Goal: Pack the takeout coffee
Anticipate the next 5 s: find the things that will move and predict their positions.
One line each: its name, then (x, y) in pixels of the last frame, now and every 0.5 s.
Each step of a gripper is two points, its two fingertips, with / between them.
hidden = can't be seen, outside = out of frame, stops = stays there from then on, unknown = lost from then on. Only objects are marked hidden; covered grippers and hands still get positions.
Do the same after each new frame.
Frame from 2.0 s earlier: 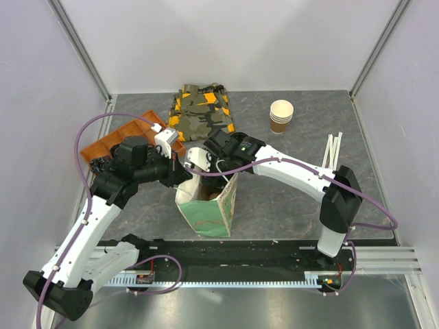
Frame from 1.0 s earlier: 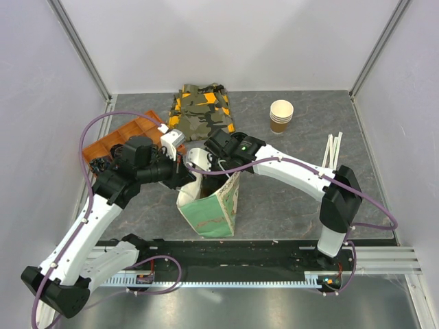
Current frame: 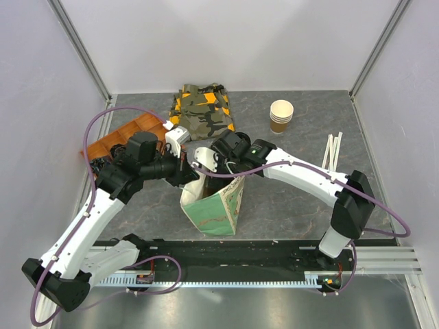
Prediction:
robot's left gripper: (199, 176)/(199, 176) (198, 173)/(198, 173) (198, 172)/(198, 172) (198, 172)/(198, 172) (199, 172)/(199, 172) (200, 172)/(200, 172) (202, 170)/(203, 171) (201, 166)/(205, 170) (201, 165)/(207, 170) stops
robot's right gripper: (223, 188)/(226, 165) (223, 186)/(225, 163) (223, 186)/(226, 161) (221, 183)/(225, 158) (217, 174)/(223, 149) (215, 167)/(224, 141) (216, 164)/(226, 138) (216, 161)/(226, 136) (215, 160)/(226, 134) stops

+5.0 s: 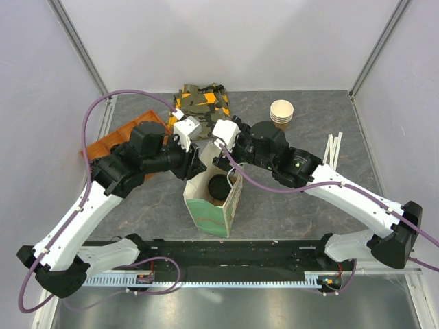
robot's left gripper: (200, 162)/(206, 167) (201, 159)/(206, 164) (201, 154)/(207, 160) (202, 153)/(207, 159) (194, 139)/(201, 144) (153, 124)/(160, 124) (158, 157)/(163, 156) stops
robot's right gripper: (215, 158)/(226, 132) (215, 156)/(227, 131) (215, 149)/(229, 124) (215, 139)/(233, 116) (214, 138)/(232, 115) (217, 124)/(238, 104) (250, 98)/(276, 86) (340, 144)/(356, 144) (334, 146)/(340, 146) (329, 146)/(334, 146) (328, 146)/(331, 146)

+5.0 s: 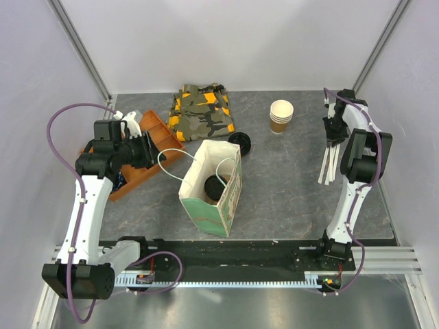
white wrapped straw: (331, 158) (331, 158) (331, 158) (331, 158) (330, 159) (324, 159) (313, 101) (234, 69) (196, 126) (199, 158) (204, 195)
white wrapped straw: (325, 159) (325, 159) (325, 159) (325, 159) (326, 159) (336, 158) stops
robot's right gripper: (328, 147)/(332, 146) (324, 144)/(327, 144) (324, 147)/(328, 146) (325, 148)/(329, 148) (326, 149)/(328, 149) (320, 148)/(320, 148) (321, 83)/(321, 83) (237, 52)/(237, 52) (192, 113)/(192, 113) (192, 146)/(193, 145) (192, 138)/(197, 128)

